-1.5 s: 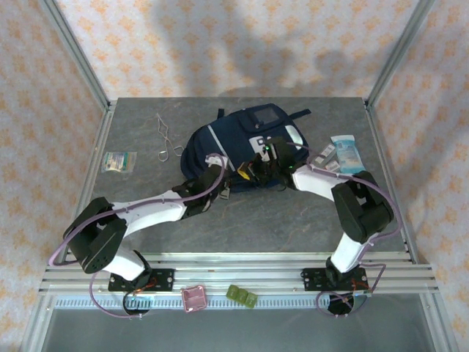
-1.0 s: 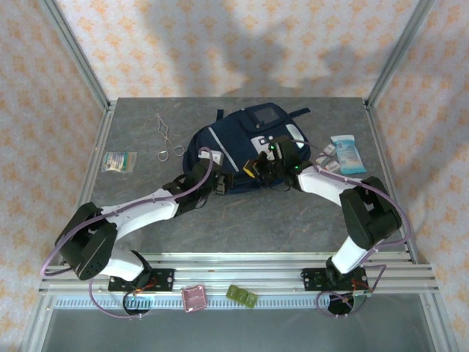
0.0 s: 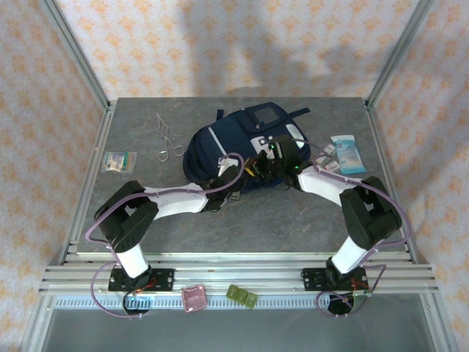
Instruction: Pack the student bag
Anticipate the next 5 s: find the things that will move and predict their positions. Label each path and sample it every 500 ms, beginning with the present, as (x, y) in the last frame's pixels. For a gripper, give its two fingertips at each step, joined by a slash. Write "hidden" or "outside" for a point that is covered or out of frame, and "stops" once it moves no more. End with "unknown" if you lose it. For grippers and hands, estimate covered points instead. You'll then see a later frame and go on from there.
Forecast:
navy blue backpack: (245, 147) (245, 147) (245, 148) (243, 147) (245, 147) (245, 149) (245, 150) (240, 149) (232, 153) stops
left gripper: (239, 185)/(237, 190) (237, 184)/(236, 189) (235, 183)/(234, 188) (224, 180)/(222, 185) (226, 182)/(224, 186) (226, 182)/(225, 186) (225, 181)/(223, 185) (234, 186)/(232, 190) (248, 188)/(246, 192) (248, 188)/(246, 192) (238, 187)/(236, 194)
right gripper: (245, 169)/(247, 166) (243, 169)/(246, 166) (242, 169)/(244, 166) (240, 168)/(242, 165) (246, 167)/(248, 164) (253, 166)/(255, 164) (260, 166)/(262, 164) (262, 155)/(265, 153) (269, 157)/(273, 150) (256, 169)/(259, 164) (256, 169)/(259, 166)

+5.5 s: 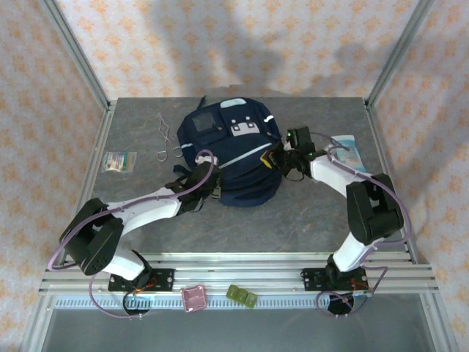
left gripper: (220, 185)/(218, 190) (254, 185)/(253, 189) (254, 185)/(253, 189) (234, 175)/(232, 182) (237, 171)/(234, 184) (247, 171)/(243, 185) (260, 171)/(255, 185) (280, 170)/(273, 180) (274, 169)/(269, 176) (269, 169)/(265, 172) (264, 159)/(261, 162)
right gripper: (262, 158)/(264, 155) (275, 142)/(278, 139) (262, 168)/(265, 163) (257, 166)/(259, 163) (258, 147)/(261, 142) (287, 158)/(292, 151) (311, 169)/(319, 161) (316, 178)/(324, 170) (315, 179)/(323, 171) (315, 180)/(323, 171) (316, 180)/(316, 170)

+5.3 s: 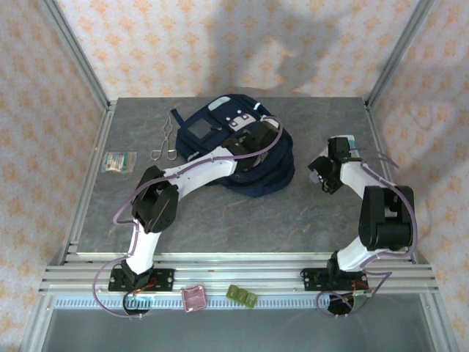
small clear stationery pack: (325, 172) (324, 177) (324, 183) (300, 172) (275, 161) (256, 153) hidden hidden hidden hidden hidden
right gripper: (317, 180)/(311, 169) (319, 183)/(314, 175) (321, 187)/(316, 180) (300, 176)/(296, 169) (278, 164)/(277, 158) (259, 155)/(260, 148) (259, 156)/(262, 147) (284, 159)/(287, 148) (308, 159)/(312, 149) (312, 162)/(311, 153) (315, 165)/(310, 156)

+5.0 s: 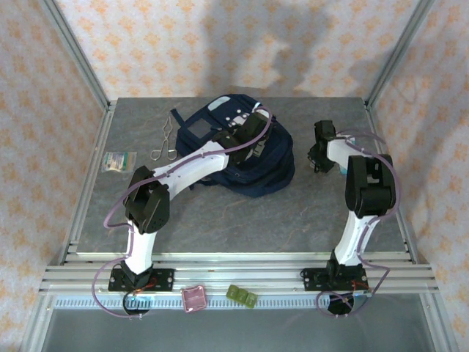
navy blue backpack: (237, 145) (237, 145) (237, 145) (237, 145) (237, 145) (237, 146) (237, 146) (237, 146) (238, 146) (241, 149) (245, 153)
clear plastic case with label: (322, 156) (299, 152) (274, 152) hidden hidden hidden hidden hidden hidden hidden hidden
left gripper: (263, 144)/(260, 147) (263, 144)/(260, 147) (263, 144)/(260, 147) (262, 144)/(259, 147) (262, 144)/(259, 147) (265, 146)/(262, 149) (255, 147)/(251, 157) (240, 148)/(236, 160) (232, 149)/(230, 156) (235, 152)/(233, 157) (240, 158)/(238, 162)
right gripper: (315, 165)/(310, 156) (292, 163)/(292, 154) (267, 159)/(270, 152) (259, 158)/(262, 151) (258, 156)/(261, 149) (265, 165)/(269, 156) (271, 176)/(275, 165) (268, 178)/(272, 168) (266, 180)/(270, 170) (267, 170)/(271, 161) (269, 154)/(273, 146)

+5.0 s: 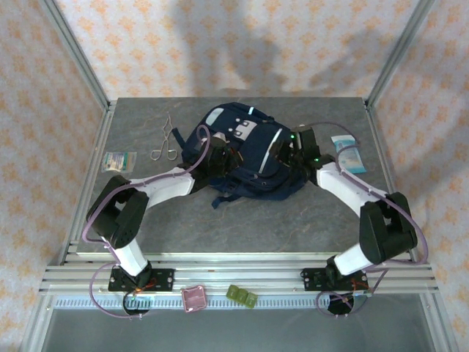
navy blue backpack: (245, 153) (247, 153) (248, 153) (247, 152) (246, 151) (247, 152) (247, 154) (244, 157) (250, 150) (253, 148) (254, 147)
left gripper: (240, 158)/(237, 162) (242, 157)/(239, 161) (245, 157)/(242, 161) (245, 156)/(243, 160) (245, 155)/(243, 159) (247, 157)/(244, 161) (249, 161)/(246, 165) (251, 163)/(248, 167) (251, 154)/(249, 158) (243, 145)/(241, 154) (243, 155)/(241, 163)
right gripper: (270, 153)/(273, 144) (259, 182)/(261, 173) (253, 180)/(255, 175) (254, 178)/(255, 174) (254, 177)/(256, 174) (260, 179)/(261, 175) (270, 183)/(270, 178) (278, 178)/(278, 174) (268, 190)/(268, 185) (252, 190)/(252, 184) (248, 189)/(248, 184)

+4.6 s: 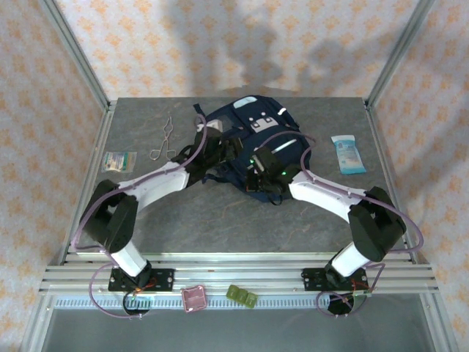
left gripper: (240, 142)/(239, 153) (244, 159)/(242, 166) (245, 166)/(243, 171) (238, 158)/(236, 162) (225, 150)/(223, 158) (223, 155)/(219, 166) (227, 165)/(222, 175) (227, 169)/(224, 174) (224, 164)/(222, 170) (226, 162)/(222, 171) (229, 163)/(224, 173)
right gripper: (248, 189)/(248, 184) (248, 189)/(248, 184) (260, 189)/(260, 184) (258, 188)/(258, 183) (240, 186)/(240, 180) (233, 184)/(233, 179) (233, 184)/(233, 179) (239, 184)/(239, 179) (257, 185)/(256, 180) (244, 185)/(244, 179) (237, 184)/(237, 179)

